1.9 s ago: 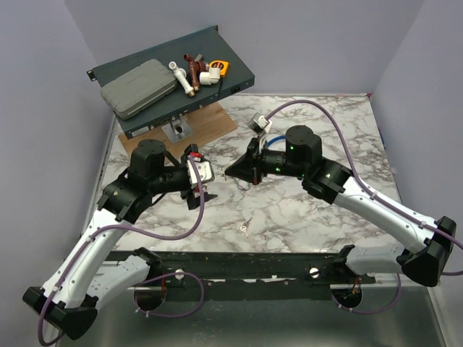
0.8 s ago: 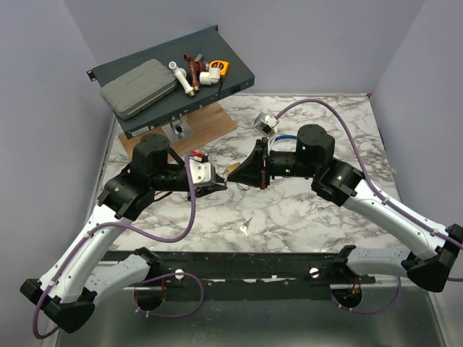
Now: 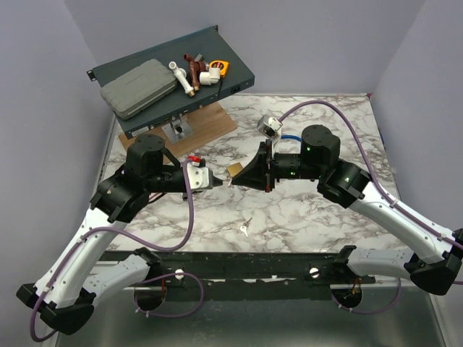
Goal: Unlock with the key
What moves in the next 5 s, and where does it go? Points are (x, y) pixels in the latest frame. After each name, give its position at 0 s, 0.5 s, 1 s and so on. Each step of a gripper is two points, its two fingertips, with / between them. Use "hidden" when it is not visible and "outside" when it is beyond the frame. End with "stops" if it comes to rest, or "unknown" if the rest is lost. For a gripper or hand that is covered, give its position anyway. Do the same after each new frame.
small keys on a ring: (227, 183) (224, 196) (231, 185) (232, 185) (233, 185) (238, 176) (244, 165) (242, 166) (241, 167) stops
robot's left gripper: (223, 182)/(223, 182) (219, 184)/(219, 185) (229, 173)/(229, 173) (229, 172)/(229, 172) (234, 172)/(234, 172) (236, 169)/(236, 169) (236, 167)/(234, 166) (236, 164)/(231, 165) (240, 163)/(234, 165) (238, 162)/(237, 162) (238, 162)/(238, 162)
robot's right gripper: (232, 180)/(232, 179) (234, 180)/(238, 167) (232, 195)/(236, 182) (236, 185)/(239, 176) (233, 189)/(233, 184) (245, 173)/(245, 173) (250, 167)/(250, 167) (246, 166)/(246, 166) (242, 167)/(242, 167) (238, 168)/(238, 168) (238, 168)/(236, 166)

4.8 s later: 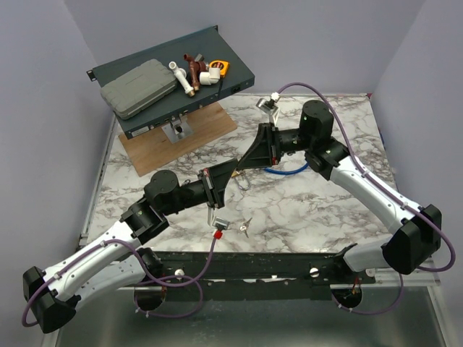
small keys on a ring: (238, 170) (241, 169) (243, 168) (272, 145) (296, 127) (300, 124) (305, 120) (303, 120) (301, 120) (306, 122) (313, 125)
blue cable lock: (284, 155) (284, 155) (284, 155) (284, 155) (284, 155) (284, 155) (284, 155) (284, 155) (284, 155) (284, 156) (283, 169)
robot's left gripper: (238, 162)/(238, 162) (237, 160)/(237, 160) (240, 157)/(235, 158) (247, 139)/(238, 160) (266, 151)/(256, 173) (274, 165)/(265, 182) (273, 167)/(273, 186) (276, 155)/(276, 157) (271, 160)/(271, 161) (268, 166)/(268, 167) (275, 184)/(275, 184)
robot's right gripper: (238, 167)/(237, 165) (237, 169)/(236, 168) (240, 169)/(240, 169) (271, 140)/(271, 140) (304, 121)/(304, 121) (309, 118)/(309, 118) (307, 116)/(307, 116) (303, 117)/(303, 117) (302, 116)/(302, 116) (304, 117)/(304, 117) (317, 120)/(317, 119)

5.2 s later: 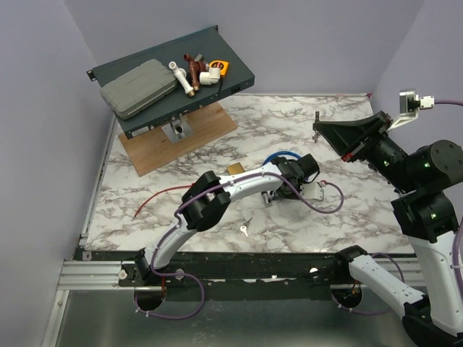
small keys on a ring: (316, 127) (312, 123) (319, 119) stops
robot's left gripper: (279, 195)/(279, 195) (276, 183)/(277, 198) (250, 177)/(240, 201) (265, 179)/(250, 193) (274, 184)/(258, 195) (273, 197)/(262, 202) (272, 202)/(268, 204) (280, 207)/(261, 222) (280, 194)/(268, 206) (269, 206)/(264, 211) (268, 208)/(266, 211)
robot's right gripper: (317, 120)/(317, 120) (314, 116)/(314, 116) (321, 111)/(321, 111) (322, 109)/(322, 109) (321, 108)/(321, 108) (321, 108)/(321, 108) (321, 109)/(321, 109) stops

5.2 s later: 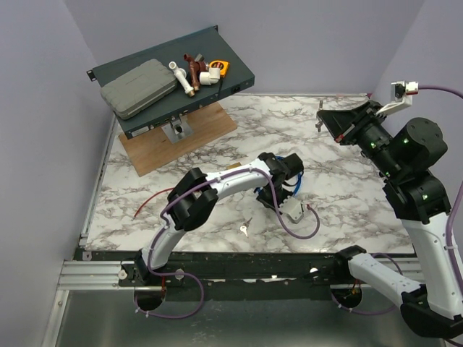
small keys on a ring: (320, 117) (313, 125) (303, 136) (296, 145) (295, 147) (294, 149) (293, 151) (293, 151) (292, 150) (293, 149) (290, 152)
blue cable lock: (276, 180) (262, 169) (239, 180) (215, 204) (213, 205) (213, 205) (213, 205) (213, 205) (213, 205) (215, 205) (220, 188)
robot's left gripper: (269, 204)/(266, 207) (257, 183)/(254, 187) (211, 191)/(209, 195) (206, 203)/(205, 206) (203, 197)/(188, 218) (209, 179)/(192, 199) (207, 204)/(190, 217) (199, 206)/(185, 215) (198, 215)/(185, 221) (197, 218)/(196, 218) (206, 205)/(205, 206)
robot's right gripper: (321, 110)/(321, 110) (319, 111)/(319, 111) (299, 137)/(299, 137) (296, 141)/(296, 141) (294, 145)/(295, 145) (293, 147)/(293, 147) (293, 146)/(293, 146) (293, 146)/(293, 146) stops

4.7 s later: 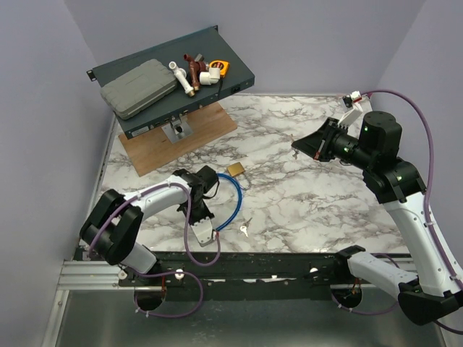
small keys on a ring: (294, 148) (287, 156) (281, 165) (278, 164) (255, 157) (239, 179) (261, 166) (267, 155) (253, 154) hidden hidden
blue cable lock: (216, 205) (223, 172) (228, 147) (220, 124) (187, 95) (192, 114) (211, 143) (224, 168) (225, 181) (225, 189) (229, 185)
robot's left gripper: (198, 217)/(197, 218) (218, 182)/(217, 183) (222, 173)/(221, 174) (215, 150)/(215, 151) (190, 122)/(190, 123) (193, 137)/(193, 138) (199, 151)/(199, 152) (216, 194)/(215, 195) (215, 204)/(214, 206) (214, 213)/(213, 214) (222, 207)/(222, 208)
robot's right gripper: (294, 143)/(294, 143) (292, 143)/(292, 143) (282, 162)/(282, 162) (279, 163)/(279, 163) (256, 156)/(256, 156) (239, 177)/(239, 177) (255, 174)/(255, 174) (279, 149)/(279, 149) (253, 154)/(253, 154) (249, 148)/(249, 148) (245, 171)/(246, 171)

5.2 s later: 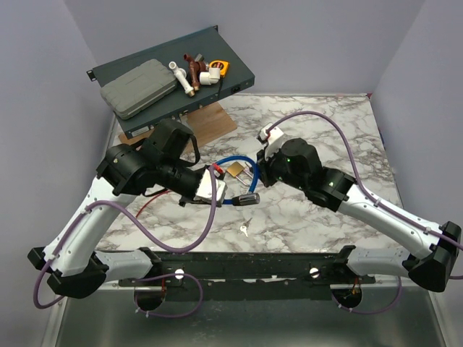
small keys on a ring: hidden (255, 154) (237, 154) (235, 162) hidden hidden (257, 149) (258, 150) (261, 151) (269, 150) (273, 147)
blue cable lock: (231, 181) (227, 189) (234, 193) (238, 182) (243, 172) (247, 169) (234, 186) (213, 209) (203, 214) (201, 206) (200, 206)
robot's left gripper: (223, 203)/(223, 205) (216, 210)/(215, 212) (226, 209)/(226, 210) (230, 189)/(230, 190) (232, 163)/(233, 164) (237, 150)/(238, 152) (228, 179)/(228, 181) (202, 221)/(201, 222) (212, 194)/(212, 195) (210, 182)/(209, 186) (218, 181)/(215, 192)
robot's right gripper: (251, 167)/(252, 167) (258, 157)/(258, 156) (237, 155)/(237, 154) (236, 163)/(237, 163) (236, 163)/(236, 163) (235, 163)/(235, 163) (252, 154)/(253, 154) (260, 152)/(260, 152) (264, 154)/(264, 154) (271, 154)/(271, 154) (282, 145)/(282, 145)

